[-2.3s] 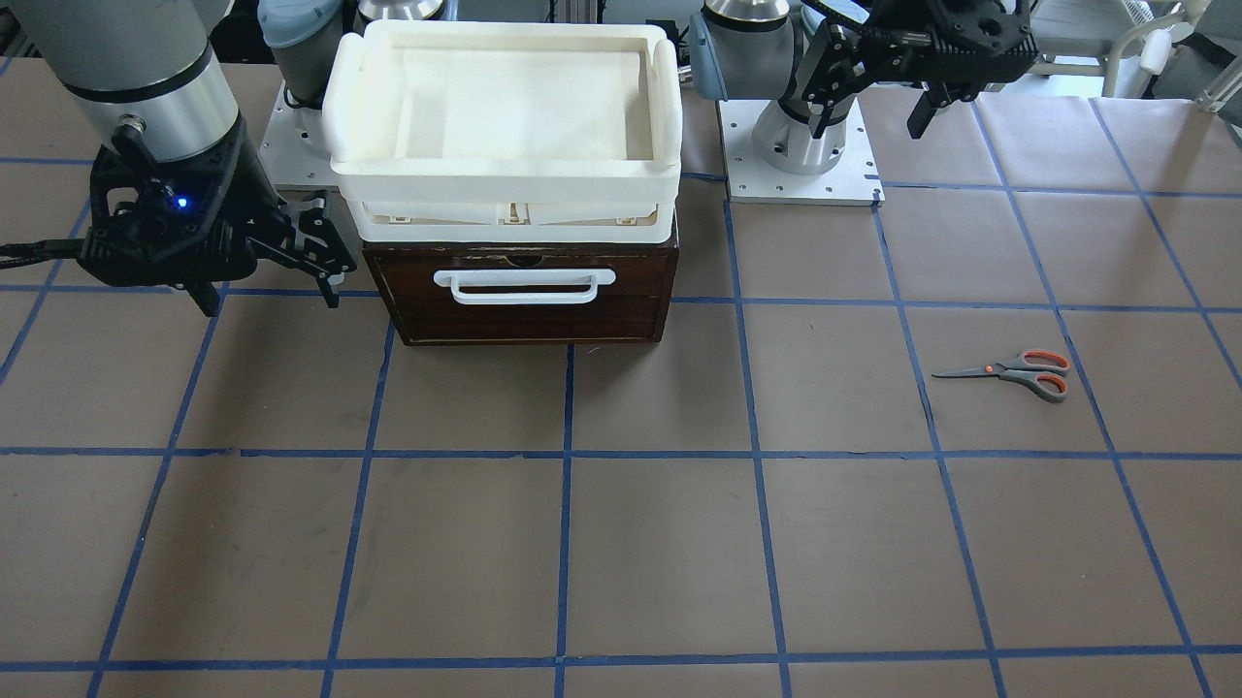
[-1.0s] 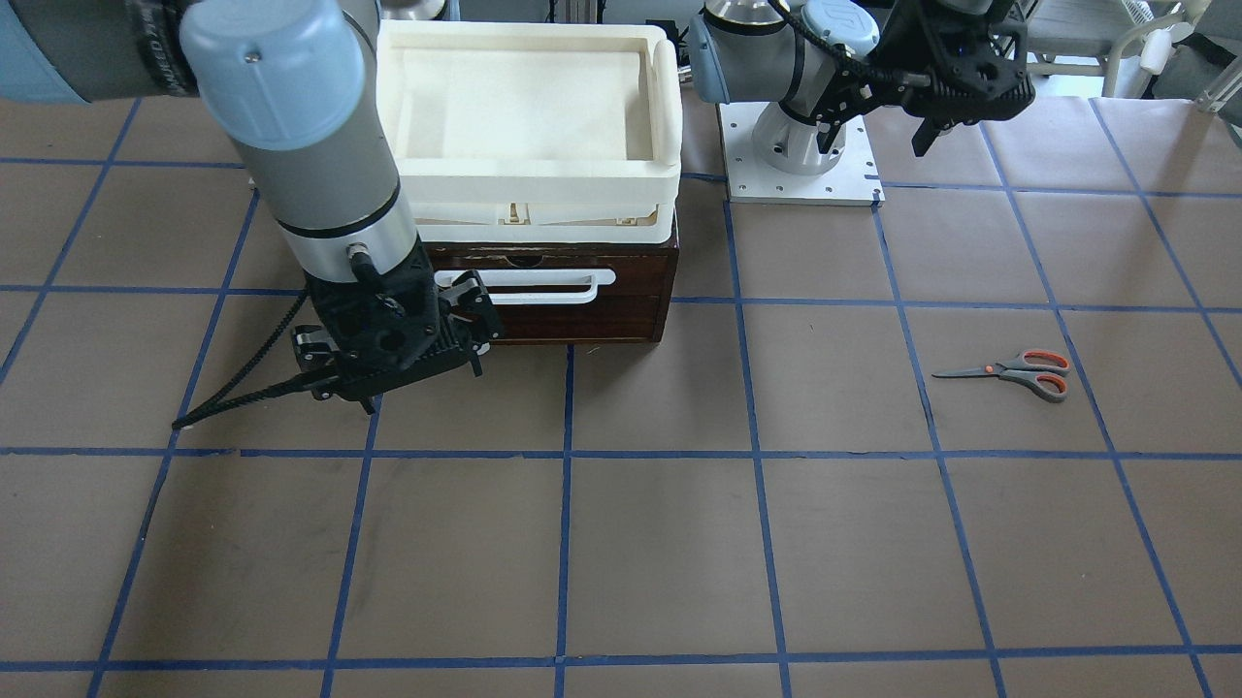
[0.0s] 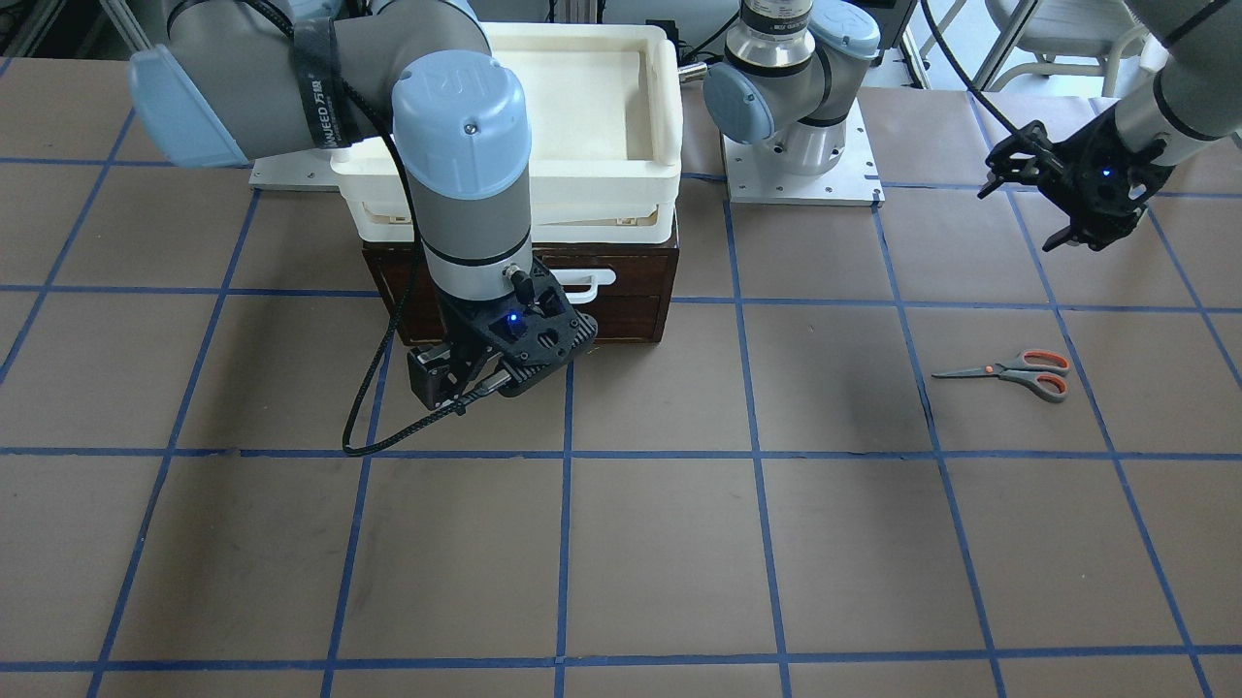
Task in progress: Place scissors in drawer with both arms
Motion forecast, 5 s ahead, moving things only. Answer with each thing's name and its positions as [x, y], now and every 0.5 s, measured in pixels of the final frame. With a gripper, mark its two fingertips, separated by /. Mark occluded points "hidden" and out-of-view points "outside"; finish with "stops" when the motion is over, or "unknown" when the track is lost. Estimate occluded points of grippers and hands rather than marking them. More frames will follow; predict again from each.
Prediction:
robot's left gripper: [1044, 244]/[985, 196] [1094, 288]/[1056, 226] [1093, 352]/[1065, 290] [1066, 380]/[1042, 322] [1080, 394]/[1053, 337] [1060, 394]/[1038, 336] [1028, 392]/[1010, 337] [1015, 392]/[1001, 338] [1014, 389]/[1000, 337] [1008, 391]/[996, 343] [1004, 382]/[998, 359]
robot's right gripper: [532, 359]/[460, 407] [505, 337]/[447, 394] [511, 322]/[469, 389] [514, 312]/[486, 383] [533, 291]/[515, 364] [521, 283]/[510, 356] [520, 290]/[510, 364] stops

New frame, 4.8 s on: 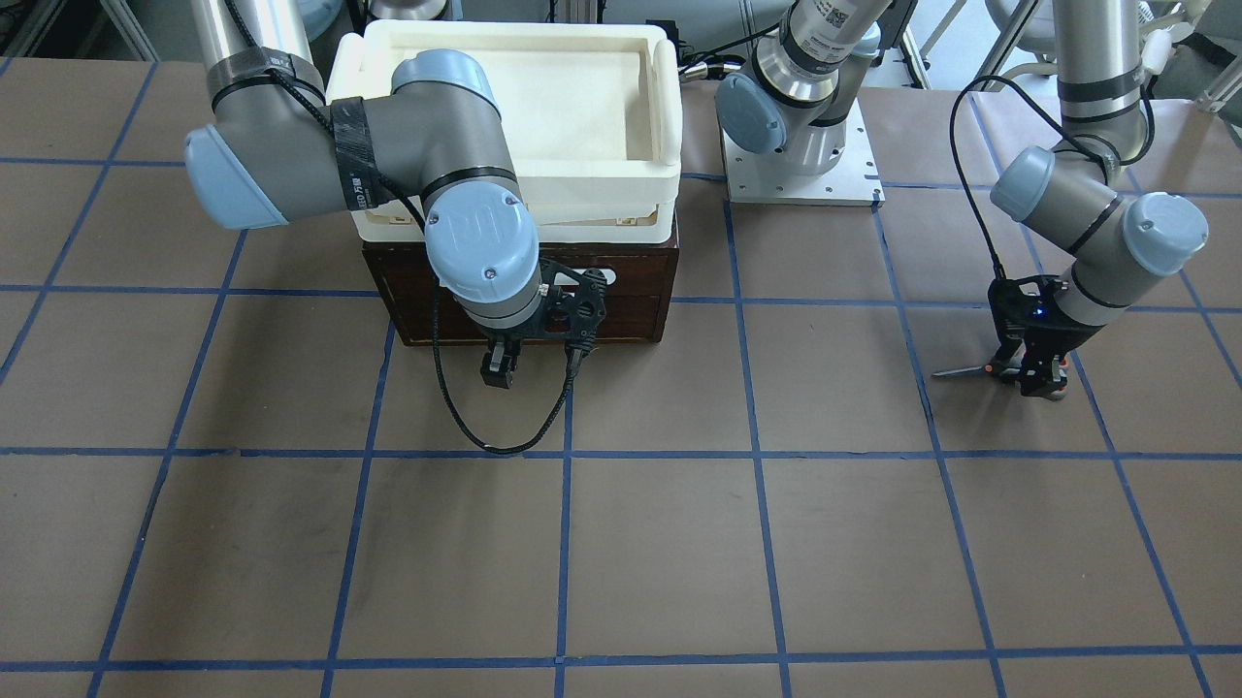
scissors with orange and grey handles: [1017, 374] [1025, 372] [1038, 368] [1062, 361] [1085, 354] [1031, 350] [922, 349] [848, 341] [790, 328] [743, 318] [742, 320]
wooden drawer with white handle: [524, 285] [524, 287] [524, 290] [523, 294] [522, 297] [521, 303] [519, 310] [517, 317] [516, 324] [514, 331] [513, 336]
robot's left gripper: [1005, 385]/[997, 354] [1008, 382]/[1002, 361] [1033, 383]/[1026, 361] [1081, 373]/[1073, 349] [1094, 364]/[1084, 337] [1040, 371]/[1029, 341] [916, 368]/[905, 338] [815, 360]/[803, 330] [755, 339]/[744, 309] [735, 335]/[725, 305] [732, 336]/[722, 306]
robot's right gripper: [525, 293]/[508, 363] [525, 304]/[510, 374] [530, 324]/[517, 394] [525, 338]/[516, 411] [521, 358]/[514, 433] [523, 382]/[516, 459] [511, 397]/[505, 476] [503, 417]/[497, 496] [503, 422]/[497, 502] [501, 431]/[495, 512] [496, 440]/[491, 522]

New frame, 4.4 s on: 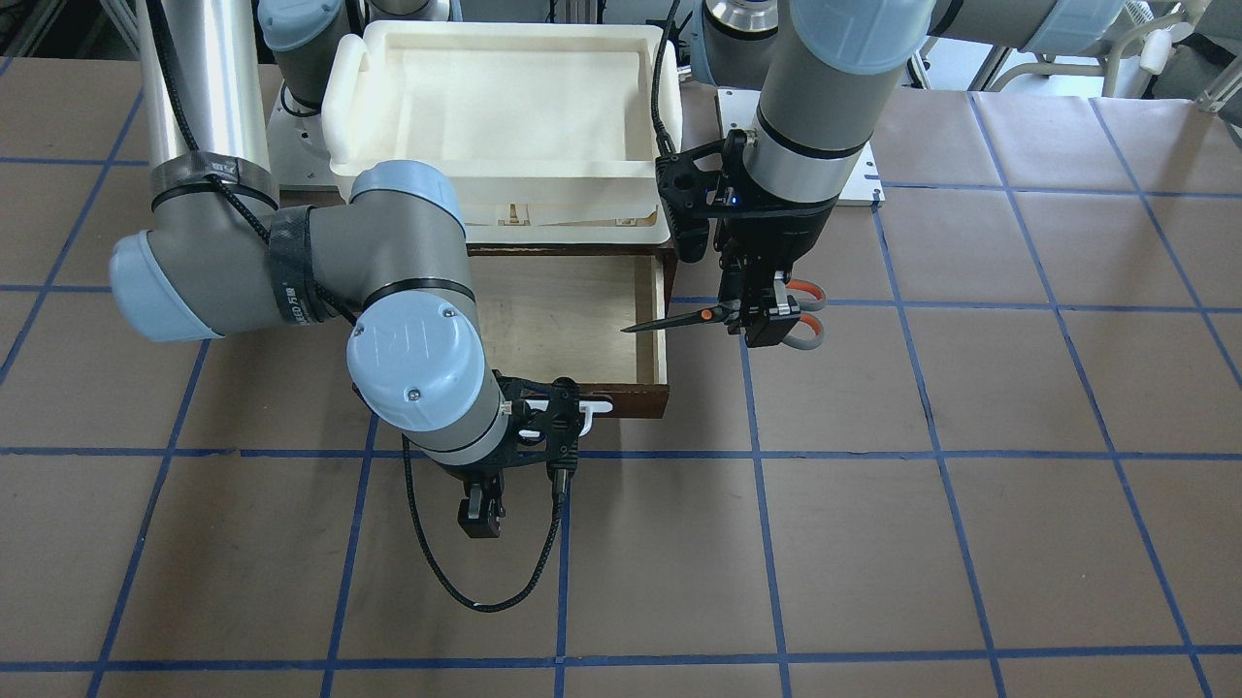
scissors with orange and grey handles: [743, 318] [742, 320] [742, 321] [727, 319] [699, 313] [631, 314] [570, 317] [555, 325] [541, 332] stops
robot's left gripper: [736, 335]/[726, 305] [732, 336]/[721, 306] [733, 339]/[723, 309] [730, 339]/[718, 309] [700, 332]/[689, 302] [619, 329]/[612, 299] [562, 333]/[557, 304] [544, 344]/[541, 315] [537, 349]/[534, 320] [534, 340]/[531, 311] [528, 332]/[525, 304]
robot's right gripper: [502, 428]/[496, 509] [497, 439]/[492, 521] [489, 450]/[485, 534] [469, 456]/[463, 543] [315, 430]/[279, 525] [162, 380]/[90, 466] [167, 371]/[68, 432] [163, 355]/[56, 404] [164, 368]/[52, 395] [155, 385]/[41, 392] [172, 381]/[61, 382]

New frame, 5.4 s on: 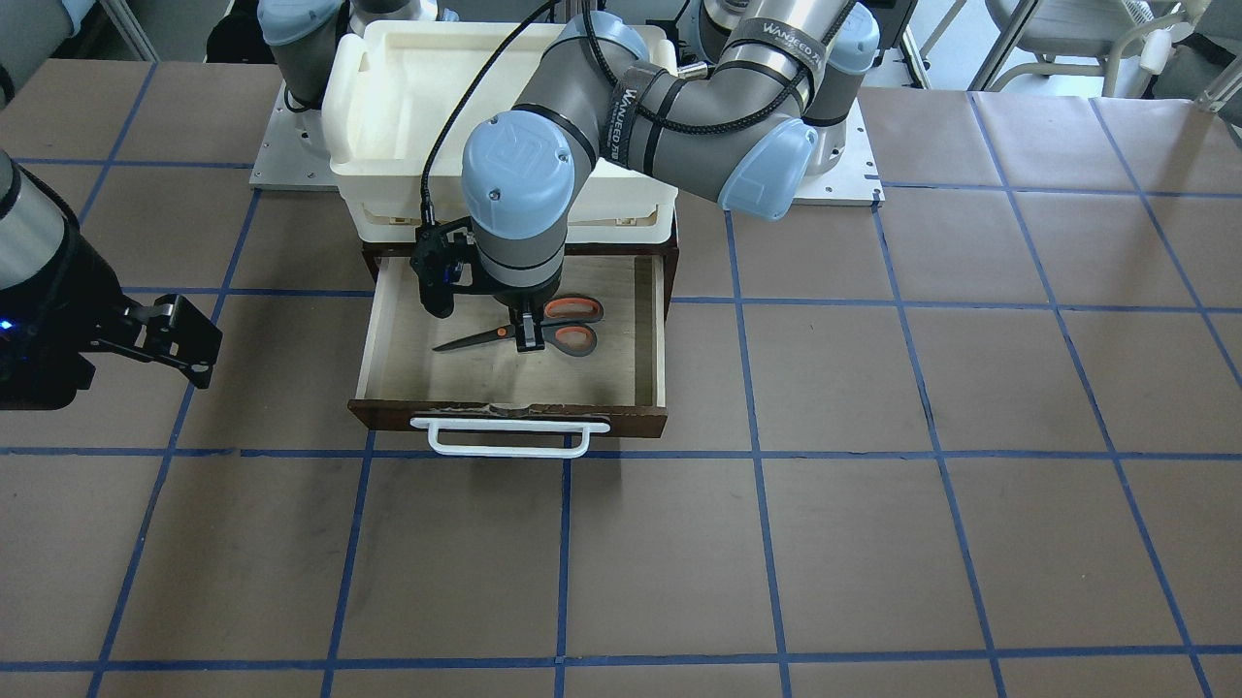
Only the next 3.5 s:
robot's left gripper: [526, 333]/[522, 295] [524, 340]/[516, 278] [529, 326]/[510, 259] [608, 306]/[549, 242] [787, 290]/[687, 260] [874, 231]/[768, 220] [882, 216]/[780, 216] [880, 223]/[780, 225]
robot's right gripper: [200, 382]/[89, 381] [210, 381]/[98, 382] [265, 352]/[150, 352] [314, 312]/[197, 315] [322, 288]/[207, 292] [329, 280]/[215, 285] [335, 279]/[222, 286] [337, 283]/[226, 291]

